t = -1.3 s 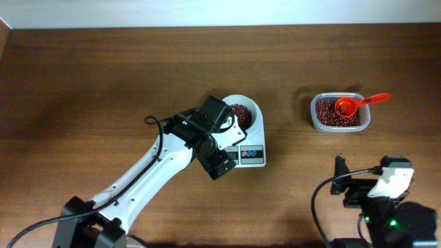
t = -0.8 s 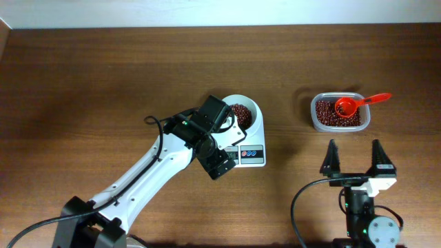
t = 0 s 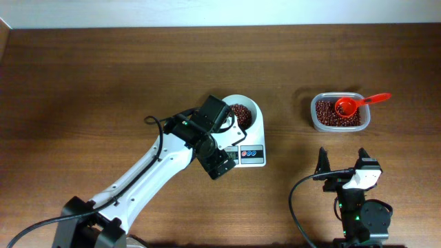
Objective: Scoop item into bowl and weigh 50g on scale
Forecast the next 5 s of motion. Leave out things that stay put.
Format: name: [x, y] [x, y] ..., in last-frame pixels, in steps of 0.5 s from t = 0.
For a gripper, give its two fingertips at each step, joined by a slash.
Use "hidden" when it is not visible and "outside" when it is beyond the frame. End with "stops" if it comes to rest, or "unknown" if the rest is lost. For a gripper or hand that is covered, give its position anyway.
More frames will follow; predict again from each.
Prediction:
robot's left gripper: [207, 141]/[225, 168] [207, 141]/[225, 168] [176, 137]/[204, 173] [151, 167]/[185, 193] [131, 139]/[172, 148] [128, 149]/[166, 154] stops

